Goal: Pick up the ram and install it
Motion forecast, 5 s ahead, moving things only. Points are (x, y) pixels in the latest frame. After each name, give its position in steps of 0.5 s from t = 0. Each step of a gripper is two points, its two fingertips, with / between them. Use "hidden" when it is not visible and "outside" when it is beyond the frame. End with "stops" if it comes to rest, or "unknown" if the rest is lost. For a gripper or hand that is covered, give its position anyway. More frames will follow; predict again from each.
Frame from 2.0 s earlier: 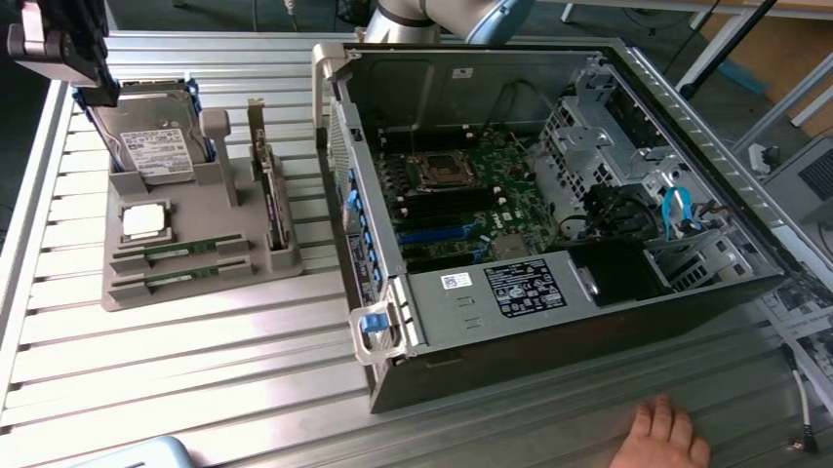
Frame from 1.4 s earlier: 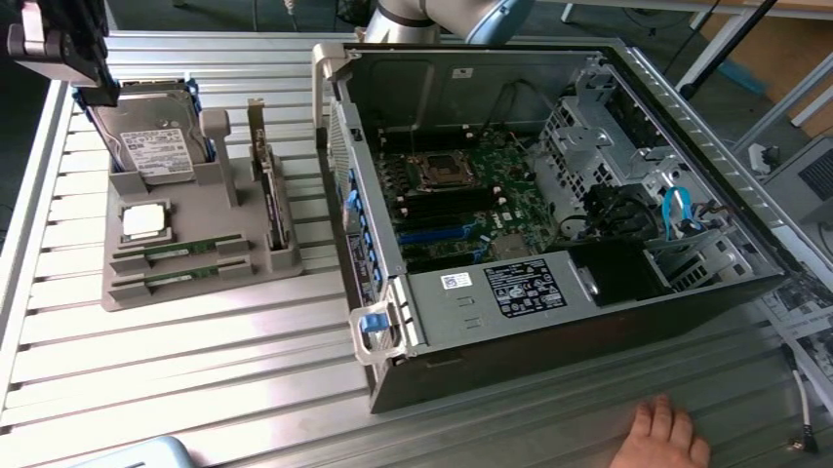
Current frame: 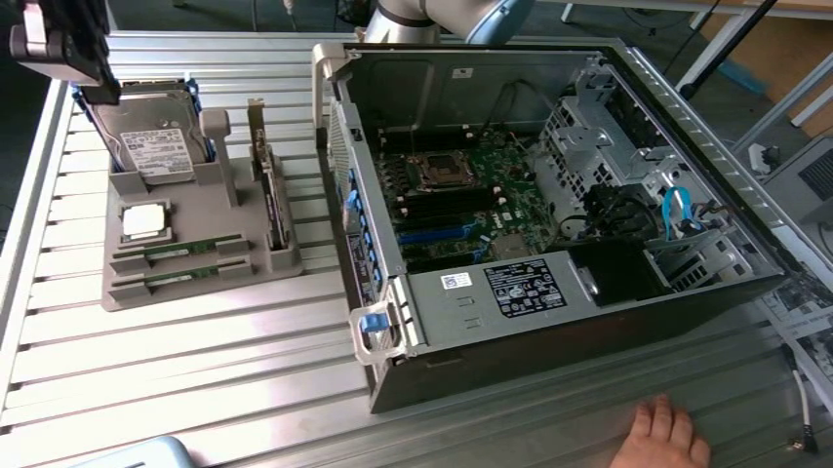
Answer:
black robot gripper: (103, 105)/(104, 100) (107, 111)/(108, 106) (110, 118)/(112, 112) (115, 125)/(116, 120) (117, 131)/(118, 126) (120, 137)/(121, 132) (122, 142)/(124, 137) (125, 147)/(126, 142) (127, 152)/(128, 147) (129, 156)/(130, 151) (131, 160)/(132, 155)

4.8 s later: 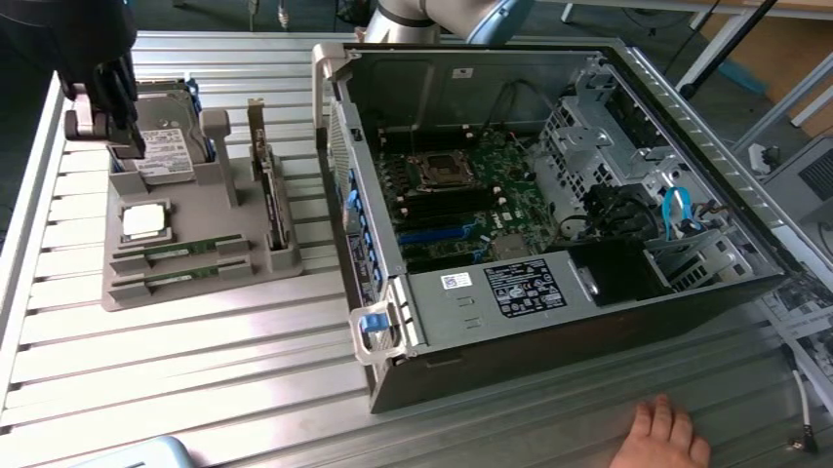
black robot gripper: (130, 159)/(131, 153) (133, 162)/(134, 157) (134, 166)/(135, 161) (137, 170)/(138, 165) (137, 171)/(139, 166) (138, 173)/(139, 167) (138, 175)/(138, 169) (137, 178)/(137, 173) (137, 183)/(137, 178) (136, 188)/(136, 183) (135, 192)/(135, 186)

